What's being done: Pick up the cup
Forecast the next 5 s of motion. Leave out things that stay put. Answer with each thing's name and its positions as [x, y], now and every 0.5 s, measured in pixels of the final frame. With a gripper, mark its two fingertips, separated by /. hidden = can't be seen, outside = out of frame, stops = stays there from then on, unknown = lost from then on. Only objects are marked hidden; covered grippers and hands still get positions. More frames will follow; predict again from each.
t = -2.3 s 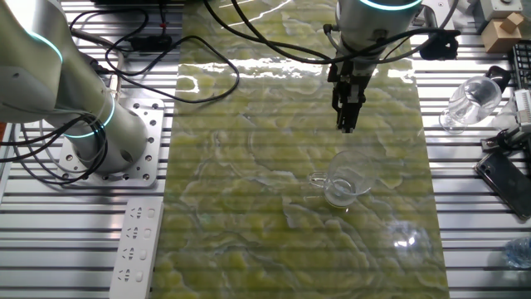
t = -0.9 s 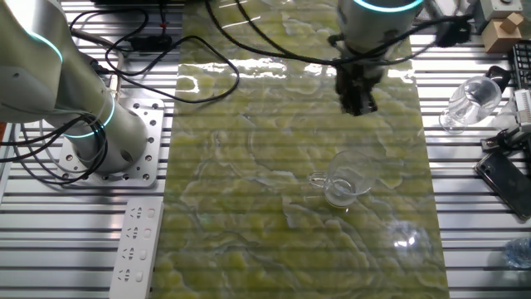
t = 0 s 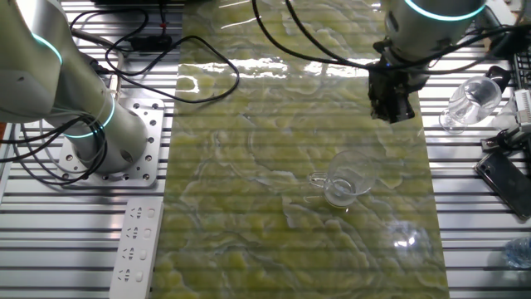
gripper: [376, 115]/[376, 115] [369, 118]/[369, 118] [363, 130]/[363, 130] [353, 138]/[354, 142] [349, 130]/[356, 151] [347, 123]/[360, 156] [347, 119]/[357, 166] [342, 137]/[351, 185] [346, 143]/[354, 191] [348, 145]/[356, 192] [351, 146]/[359, 193]

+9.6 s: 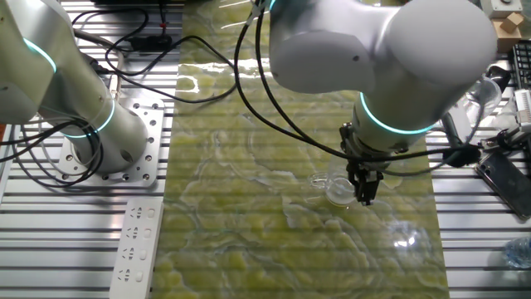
clear cup with handle: [349, 179] [349, 179] [349, 179] [349, 179] [349, 179] [347, 174] [344, 168] [341, 161] [338, 153] stops
gripper: [348, 147]/[358, 193] [344, 150]/[355, 195] [343, 153]/[355, 197] [343, 154]/[356, 199] [343, 159]/[354, 196] [343, 156]/[353, 194] [340, 149]/[350, 188] [337, 140]/[346, 179] [335, 132]/[343, 170] stops

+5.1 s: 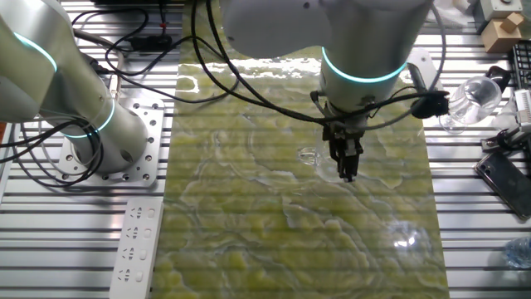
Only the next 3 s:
clear cup with handle: [337, 154] [337, 154] [339, 152] [341, 148] [342, 142] [343, 135] [345, 130]
gripper: [333, 132]/[342, 170] [335, 132]/[342, 170] [336, 128]/[346, 167] [338, 123]/[348, 163] [338, 115]/[350, 156] [340, 103]/[351, 144] [340, 102]/[352, 143]

